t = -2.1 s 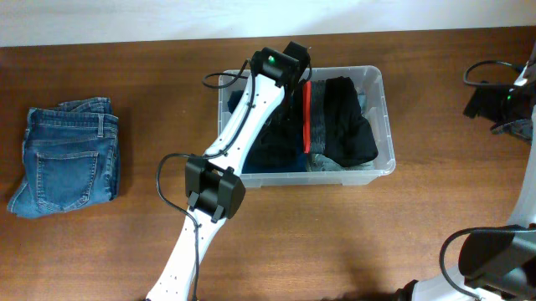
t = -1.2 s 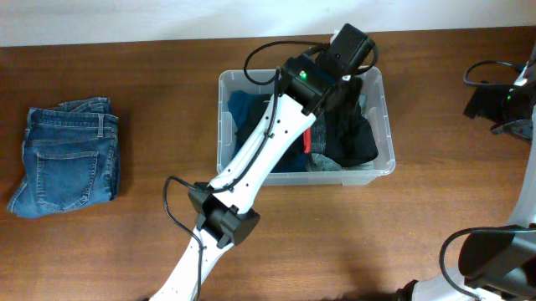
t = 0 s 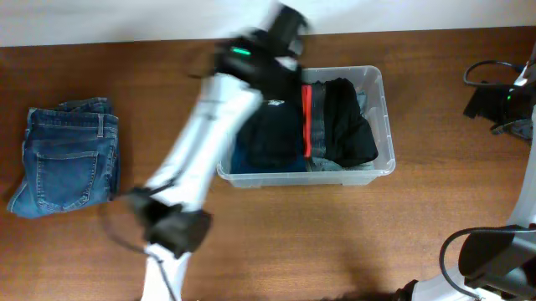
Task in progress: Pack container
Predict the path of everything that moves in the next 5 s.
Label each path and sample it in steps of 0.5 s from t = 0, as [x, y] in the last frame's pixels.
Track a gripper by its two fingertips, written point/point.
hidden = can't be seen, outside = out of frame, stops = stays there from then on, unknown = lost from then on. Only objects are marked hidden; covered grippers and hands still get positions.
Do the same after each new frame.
folded blue jeans: [69, 157] [69, 157] [69, 157] [69, 157] [69, 157] [69, 157] [69, 157] [69, 156] [71, 153] [78, 138] [87, 119]
robot's left gripper: [291, 92]/[291, 92] [107, 95]/[110, 93] [58, 160]/[60, 156] [59, 185]/[61, 182] [61, 181]/[64, 176] [59, 177]/[62, 171] [37, 201]/[57, 163] [61, 221]/[75, 185] [63, 207]/[73, 178] [69, 191]/[71, 187] [70, 157]/[72, 152]

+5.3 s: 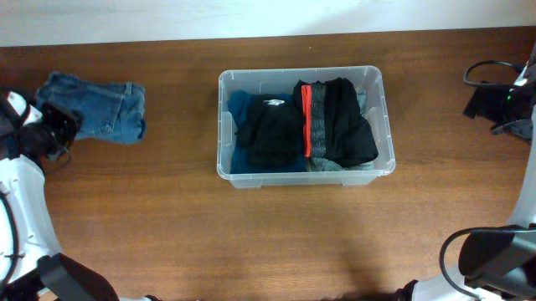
folded blue jeans: [92, 108] [72, 74] [142, 53] [211, 33] [281, 13] [337, 60] [356, 67] [366, 75] [352, 86] [331, 97] [316, 105]
robot's left gripper: [76, 121]/[79, 116] [57, 74]/[59, 69] [47, 14]/[49, 11] outside outside [319, 55]/[321, 57] [327, 61]/[329, 64] [344, 70]/[345, 73] [343, 86]/[343, 89] [314, 84]/[314, 86] [288, 96]/[290, 95]

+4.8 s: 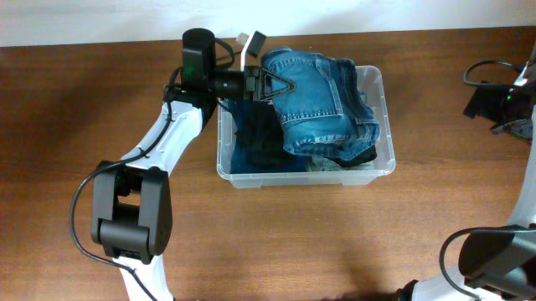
folded blue jeans: [319, 104] [311, 108] [304, 112] [297, 115] stops
robot's left gripper: [293, 89]/[293, 89] [274, 102]/[277, 101] [263, 107]/[266, 106] [232, 107]/[254, 106] [243, 80]/[249, 80] [259, 71]/[259, 71] [288, 93]/[288, 93] [285, 117]/[285, 117] [306, 85]/[306, 85] [316, 95]/[316, 95] [321, 88]/[321, 88]

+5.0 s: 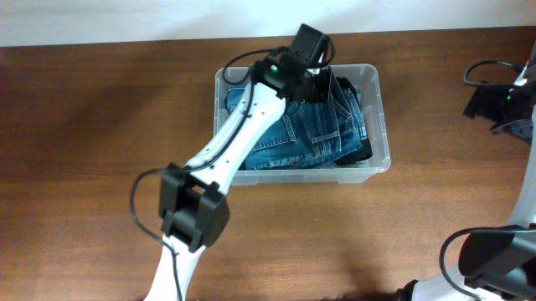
robot's left gripper: [321, 88]/[321, 88] [303, 116]/[303, 116] [299, 129]/[299, 129] [221, 73]/[231, 71] [128, 81]/[178, 66] [128, 81]/[178, 66] [128, 81]/[178, 66] [113, 79]/[167, 61] outside/[44, 166] outside outside

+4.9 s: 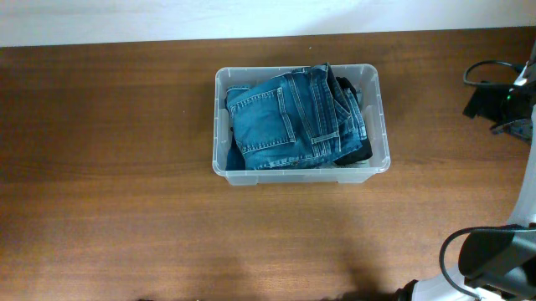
robot's left gripper: outside outside outside [93, 207]/[137, 195] [124, 185]/[163, 179] [123, 190]/[161, 180] [127, 199]/[165, 187] stops
robot's right gripper: [474, 113]/[520, 134] [474, 113]/[520, 134] [474, 113]/[520, 134] [474, 113]/[520, 134] [474, 113]/[520, 134] [474, 113]/[520, 134] [474, 113]/[520, 134] [474, 113]/[520, 134] [474, 113]/[520, 134] [473, 113]/[520, 134] [492, 107]/outside

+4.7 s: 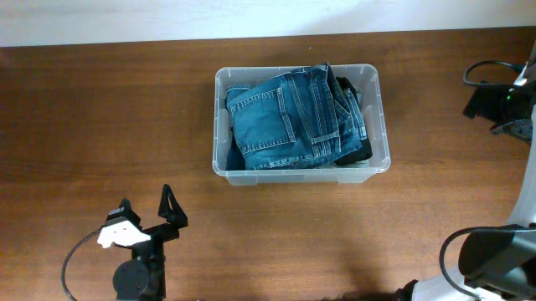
robot's right gripper: [474, 113]/[520, 134] [510, 113]/outside [509, 186]/outside [520, 266]/outside outside outside outside outside [477, 224]/outside [449, 181]/[509, 177] [412, 168]/[463, 166]

